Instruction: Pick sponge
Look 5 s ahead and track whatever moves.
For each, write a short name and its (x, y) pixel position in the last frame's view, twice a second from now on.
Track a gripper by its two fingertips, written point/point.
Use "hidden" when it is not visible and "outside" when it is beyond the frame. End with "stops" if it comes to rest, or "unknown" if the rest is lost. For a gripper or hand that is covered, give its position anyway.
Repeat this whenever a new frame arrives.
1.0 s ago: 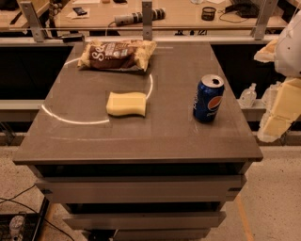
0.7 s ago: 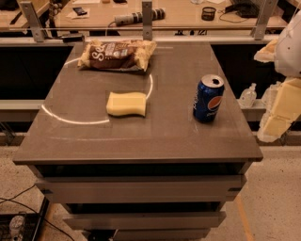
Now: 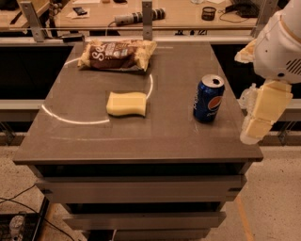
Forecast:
robot gripper with yellow fingers: (248, 140)/(238, 58) (206, 140)/(198, 59) (164, 139)/(159, 59) (145, 125)/(150, 59) (135, 123)/(145, 64) (125, 125)/(137, 69) (124, 124)/(136, 72) (127, 127)/(141, 78) (127, 132)/(141, 85) (125, 131)/(138, 85) (125, 127)/(136, 88)

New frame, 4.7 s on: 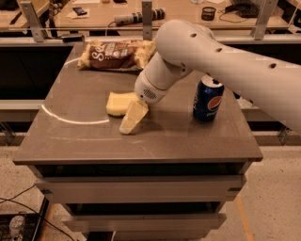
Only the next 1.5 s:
robot gripper with yellow fingers: (125, 131)/(137, 86) (125, 125)/(135, 88) (125, 119)/(133, 91) (126, 115)/(132, 93)

